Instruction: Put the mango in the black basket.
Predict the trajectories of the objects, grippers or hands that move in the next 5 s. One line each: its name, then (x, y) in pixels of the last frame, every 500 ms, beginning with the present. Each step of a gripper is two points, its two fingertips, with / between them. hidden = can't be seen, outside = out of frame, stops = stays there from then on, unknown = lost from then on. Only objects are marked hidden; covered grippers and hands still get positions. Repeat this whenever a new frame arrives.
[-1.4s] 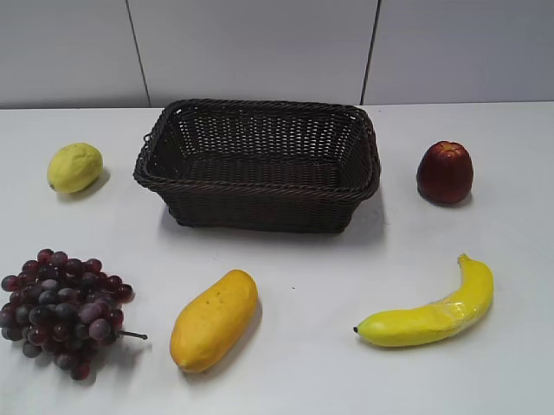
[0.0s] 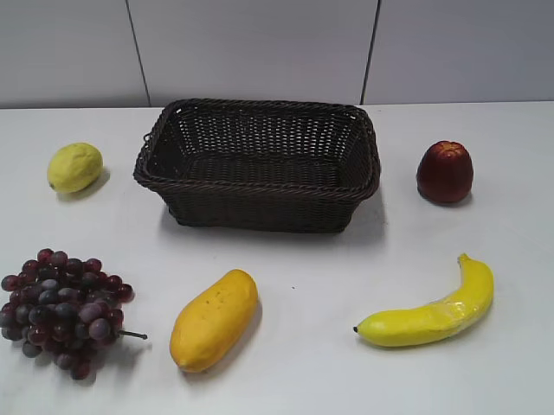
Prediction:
orange-yellow mango: (214, 320) (214, 320) (214, 320) (213, 320) (212, 320) (210, 318) (205, 306) (218, 213) (235, 116) (247, 121) (248, 162)
robot's left gripper: outside outside outside/(15, 176) (139, 227)/(174, 261) (195, 288)/(228, 324) (194, 316)/(226, 351) (191, 319)/(221, 353) (206, 223)/(234, 257) (224, 84)/(256, 114) (241, 129)/(268, 155) (243, 136)/(277, 164)

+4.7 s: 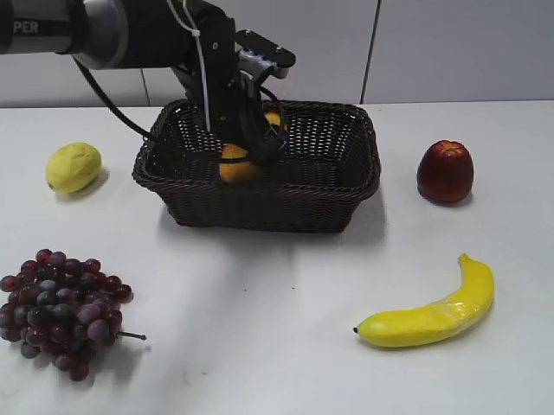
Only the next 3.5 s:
orange-yellow mango: (252, 146) (245, 174) stops
robot's left gripper: (244, 141)/(275, 169) (239, 120)/(274, 147) (106, 103)/(149, 119) outside/(23, 129) outside outside outside outside

